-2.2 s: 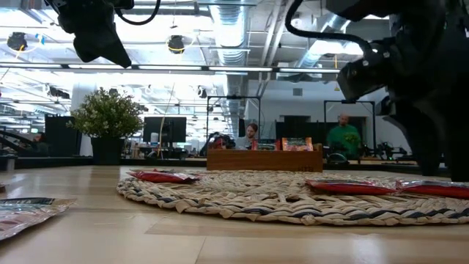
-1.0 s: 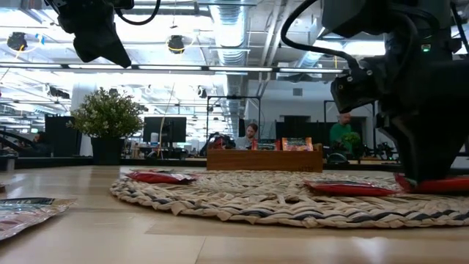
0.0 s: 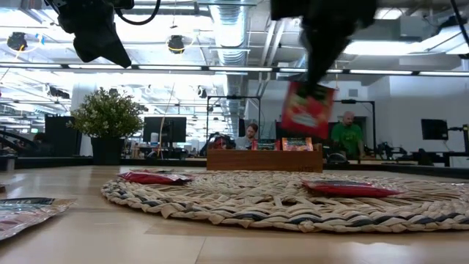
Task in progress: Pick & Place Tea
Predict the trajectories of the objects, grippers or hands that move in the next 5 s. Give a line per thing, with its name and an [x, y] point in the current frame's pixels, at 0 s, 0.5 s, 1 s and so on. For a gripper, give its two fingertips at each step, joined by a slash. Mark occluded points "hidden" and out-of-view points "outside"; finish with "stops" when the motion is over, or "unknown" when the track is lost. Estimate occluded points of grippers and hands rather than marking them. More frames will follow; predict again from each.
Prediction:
red tea packet: [308, 109] [291, 120] [274, 131] [266, 140] [265, 146] hidden hidden hidden hidden hidden hidden
robot's left gripper: [130, 64]/[130, 64] [130, 64]/[130, 64] [136, 60]/[136, 60] [141, 65]/[141, 65] [146, 77]/[146, 77] [146, 77]/[146, 77] [145, 77]/[145, 77] [138, 78]/[138, 78] [138, 78]/[138, 78] [137, 80]/[137, 80] [135, 82]/[135, 82]
robot's right gripper: [308, 92]/[308, 92] [272, 101]/[272, 101] [265, 111]/[265, 111] [265, 134]/[265, 134] [265, 135]/[265, 135] [266, 134]/[263, 130] [293, 81]/[287, 86] [325, 57]/[308, 71] [336, 114]/[321, 124] [328, 147]/[316, 151] [344, 163]/[331, 166]

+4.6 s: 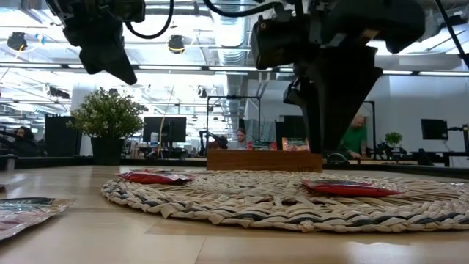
red tea packet: [349, 189] [349, 189] [349, 189] [349, 189] [345, 186] [334, 153] [273, 91] [259, 102] [256, 133] [265, 142] [263, 144]
red tea packet: [155, 177] [155, 177] [155, 177] [154, 177] [153, 177] [169, 177] stops
robot's right gripper: [328, 147]/[317, 152] [345, 166]/[333, 168] [345, 165]/[333, 168] [353, 199]/[340, 197] [347, 195]/[341, 194] [325, 145]/[325, 145] [273, 84]/[273, 84] [259, 94]/[259, 94] [257, 121]/[257, 121] [264, 130]/[264, 130] [261, 134]/[261, 134]

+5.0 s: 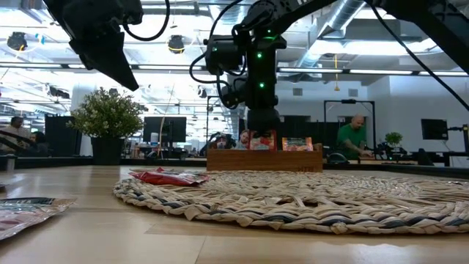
red tea packet: [263, 144] [263, 144] [262, 146] [264, 155] stops
robot's left gripper: [138, 88]/[138, 88] [138, 88]/[138, 88] [138, 88]/[138, 88] [138, 88]/[138, 88] [139, 87]/[139, 87] [148, 79]/[148, 79] [174, 47]/[174, 47] [200, 35]/[200, 35] [207, 94]/[207, 94] [206, 115]/[207, 113] [188, 126]/[193, 120]
robot's right gripper: [261, 134]/[261, 134] [261, 136]/[261, 136] [261, 140]/[261, 138] [265, 141]/[264, 135] [281, 77]/[279, 74] [325, 20]/[325, 23] [359, 6]/[359, 8] [373, 0]/[373, 1] outside outside [351, 3]/[351, 3]

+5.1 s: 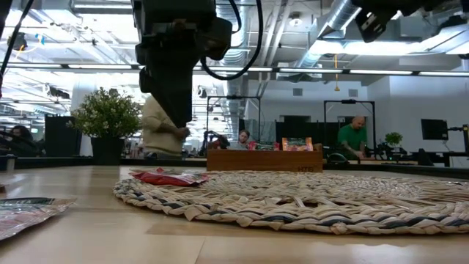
red tea packet: [169, 177] [169, 177] [169, 177] [169, 178] [172, 177] [178, 171] [198, 145] [261, 67] [266, 58] stops
robot's left gripper: [184, 127]/[188, 121] [191, 128]/[193, 124] [192, 151]/[193, 149] [183, 170]/[182, 169] [179, 186]/[179, 186] [180, 185]/[180, 185] [201, 141]/[201, 141] [261, 56]/[261, 56] [262, 52]/[262, 52] stops
robot's right gripper: outside outside outside [374, 4]/[374, 4] [374, 4]/[374, 4] [374, 6]/[374, 6] [374, 6]/[374, 6] [370, 10]/[370, 10] [334, 32]/[329, 46] [289, 37]/[288, 54] [269, 40]/[268, 56]

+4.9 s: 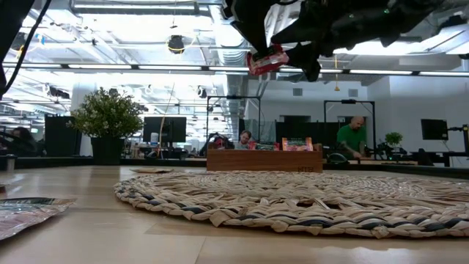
red tea packet: [267, 60] [267, 61] [267, 62] [269, 69] [275, 93] [268, 117] [260, 136] [261, 139] [262, 142] [263, 145] [264, 148]
robot's left gripper: [264, 53]/[264, 53] [264, 54]/[264, 54] [264, 54]/[264, 54] [263, 54]/[265, 54] [193, 68]/[194, 72] [158, 74]/[162, 75] [148, 71]/[153, 67] [151, 69]/[154, 66] stops
robot's right gripper: [271, 41]/[270, 58] [269, 44]/[268, 53] [268, 50]/[268, 50] [269, 56]/[269, 56] [275, 80]/[275, 80] [265, 101]/[265, 101] [259, 122]/[259, 122] [260, 125]/[260, 125] [263, 128]/[263, 128] [264, 130]/[264, 130] [262, 129]/[267, 130]

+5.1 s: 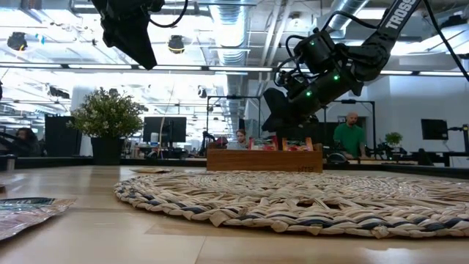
tan tea packet: [152, 171] [152, 171] [152, 171] [152, 171] [152, 171] [152, 171] [152, 171] [153, 169] [165, 155] [217, 107] [236, 114]
robot's left gripper: [153, 69]/[156, 66] [150, 70]/[152, 66] [151, 107]/[153, 106] [158, 135]/[158, 134] [155, 161]/[154, 161] [171, 154]/[170, 155] [162, 161]/[160, 161] [154, 180]/[152, 180] [161, 167]/[161, 167] [226, 96]/[226, 96] [238, 111]/[238, 111]
robot's right gripper: [262, 129]/[267, 130] [266, 97]/[270, 100] [310, 33]/[310, 39] [332, 19]/[331, 27] [331, 20]/[330, 29] stops

